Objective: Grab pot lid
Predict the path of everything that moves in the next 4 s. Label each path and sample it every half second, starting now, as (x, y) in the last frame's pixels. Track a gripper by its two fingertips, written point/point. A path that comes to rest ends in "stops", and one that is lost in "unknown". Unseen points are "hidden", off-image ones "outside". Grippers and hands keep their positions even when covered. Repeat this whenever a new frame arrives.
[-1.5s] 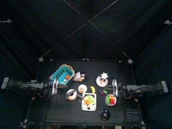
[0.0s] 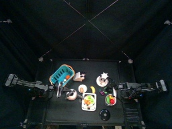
robot's right gripper: (104, 91)/(104, 90) (106, 89)/(106, 89) (107, 97)/(107, 97) (107, 105)/(107, 105) (104, 114)/(106, 110) (104, 118)/(107, 112) (104, 117)/(106, 112) (103, 118)/(105, 113) (103, 117)/(105, 113)

